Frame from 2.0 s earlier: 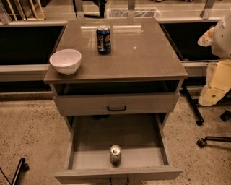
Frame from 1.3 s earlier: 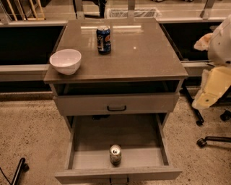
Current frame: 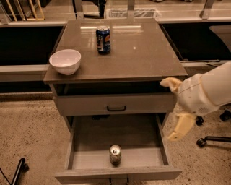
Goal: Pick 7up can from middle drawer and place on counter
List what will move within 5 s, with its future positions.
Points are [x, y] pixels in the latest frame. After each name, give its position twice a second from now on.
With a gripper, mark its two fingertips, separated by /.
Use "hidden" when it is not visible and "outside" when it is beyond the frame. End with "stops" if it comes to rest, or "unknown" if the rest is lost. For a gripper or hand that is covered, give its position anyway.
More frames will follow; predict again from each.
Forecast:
robot gripper with yellow fingers: [161, 83]/[169, 139] [149, 96]/[155, 147] [138, 108]/[140, 156] [131, 118]/[131, 162] [132, 125]/[133, 165] [130, 129]/[133, 168] [128, 128]/[130, 167] [125, 128]/[124, 162] [120, 133]/[119, 158] [116, 137]/[115, 157] [113, 141]/[113, 158]

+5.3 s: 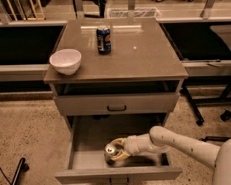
silver 7up can: [110, 154] [110, 154] [113, 153] [119, 148] [128, 138] [137, 128] [136, 116] [131, 94] [126, 76] [131, 54] [136, 40]
robot gripper with yellow fingers: [110, 144]/[112, 159] [110, 144]/[112, 159] [114, 142]/[114, 159] [120, 137]/[120, 155] [129, 126]/[130, 146] [138, 115]/[139, 136] [136, 102]/[140, 124] [132, 80]/[135, 99] [129, 63]/[128, 78] [135, 41]/[133, 55] [140, 29]/[136, 42]

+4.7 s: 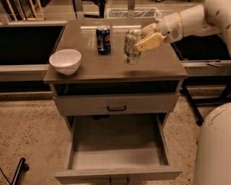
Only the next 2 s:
silver 7up can: [133, 47] [138, 43] [142, 50] [141, 54] [142, 53]
robot gripper with yellow fingers: [137, 34]/[135, 47] [141, 32]/[138, 44] [145, 40]/[141, 51] [146, 44]/[141, 56] [150, 41]/[145, 60]

